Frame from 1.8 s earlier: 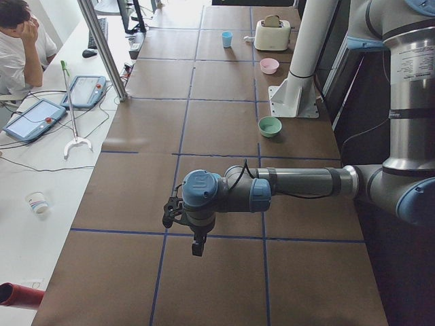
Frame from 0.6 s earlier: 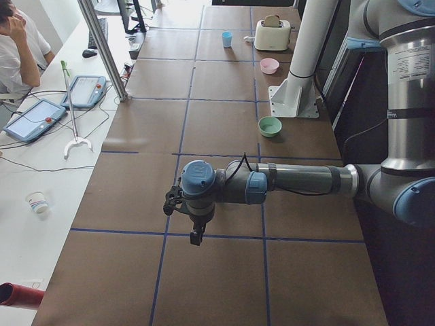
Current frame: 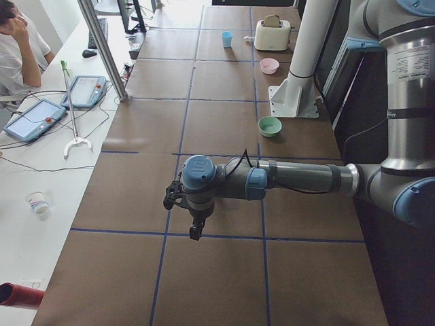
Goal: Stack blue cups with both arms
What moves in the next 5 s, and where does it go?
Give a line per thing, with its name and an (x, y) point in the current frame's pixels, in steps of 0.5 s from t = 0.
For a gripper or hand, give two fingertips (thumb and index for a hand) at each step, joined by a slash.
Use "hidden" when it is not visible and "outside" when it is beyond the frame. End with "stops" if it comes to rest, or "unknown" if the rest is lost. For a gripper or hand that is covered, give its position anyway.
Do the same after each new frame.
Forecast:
blue cup: hidden hidden (215, 185) (215, 185) (215, 185) (214, 179) (210, 147) (207, 115) (204, 95) stops
left gripper: (194, 239)/(197, 234) (200, 220)/(202, 215) (206, 201)/(207, 196) (207, 201)/(207, 195) (208, 202)/(208, 195) (208, 194)/(208, 188) (207, 158)/(207, 153) (205, 123)/(205, 119) (204, 100)/(205, 98) stops
human hand: (10, 22)/(15, 16) (8, 22)/(14, 17) (7, 21)/(13, 18) (5, 19)/(11, 15) (4, 18)/(9, 13) (2, 16)/(7, 12) (2, 17)/(7, 12) (2, 18)/(7, 13) (2, 19)/(6, 14) stops

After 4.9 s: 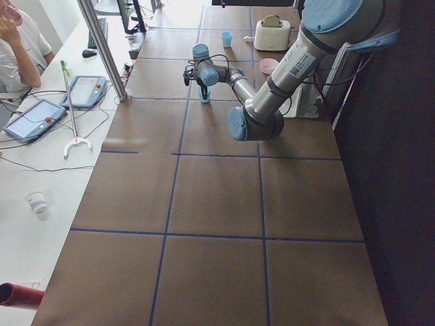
blue cup: (227, 39) (227, 39) (227, 39) (227, 39) (227, 39) (226, 39) (226, 39) hidden hidden hidden (203, 80)
left gripper: (205, 99)/(205, 96) (204, 100)/(204, 97) (203, 100)/(203, 97) (201, 101)/(201, 97) (201, 101)/(201, 97) (198, 98)/(198, 94) (193, 93)/(194, 89) stops
right gripper: (224, 8)/(224, 6) (225, 16)/(225, 14) (226, 24)/(226, 21) (227, 31)/(227, 28) (228, 35)/(228, 32) (227, 36)/(227, 33) (226, 35)/(226, 33) (220, 41)/(220, 38) (211, 53)/(211, 51) (204, 65)/(204, 62) (203, 75)/(203, 72)
human hand: (1, 21)/(5, 16) (1, 22)/(6, 18) (2, 22)/(8, 20) (2, 22)/(9, 22) (6, 25)/(13, 21) (9, 25)/(15, 20) (11, 24)/(17, 20) (11, 23)/(17, 19) (8, 23)/(14, 18) stops

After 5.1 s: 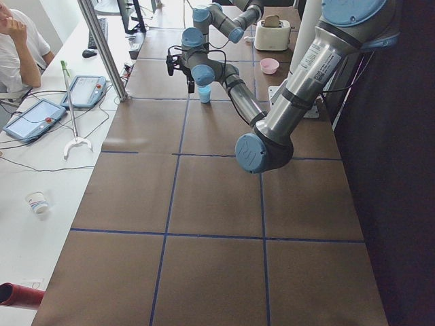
blue cup: (203, 80) (204, 83) (204, 87) (205, 90) stops
left gripper: (191, 93)/(192, 89) (191, 93)/(192, 89) (191, 93)/(192, 89) (192, 92)/(192, 88) (187, 114)/(188, 109) (182, 139)/(183, 134) (176, 168)/(179, 164) (171, 197)/(175, 193) (166, 223)/(171, 220) (167, 229)/(172, 227) (168, 236)/(172, 233)
right gripper: (203, 76)/(203, 73) (204, 79)/(204, 76) (205, 82)/(205, 79) (206, 85)/(206, 82) (202, 62)/(202, 59) (198, 41)/(198, 38) outside outside outside outside outside
human hand: (6, 22)/(12, 18) (9, 24)/(14, 19) (11, 25)/(16, 20) (13, 26)/(19, 21) (10, 22)/(13, 15) (6, 18)/(8, 10) (6, 18)/(8, 10) (6, 18)/(8, 10) (6, 19)/(9, 11) (12, 21)/(16, 14) (17, 23)/(22, 17)

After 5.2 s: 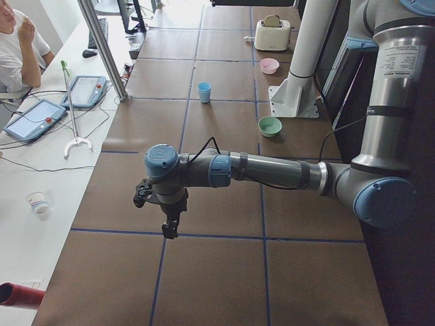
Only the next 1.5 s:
left gripper: (168, 238)/(173, 236) (174, 241)/(178, 237) (180, 243)/(184, 239) (185, 244)/(189, 240)

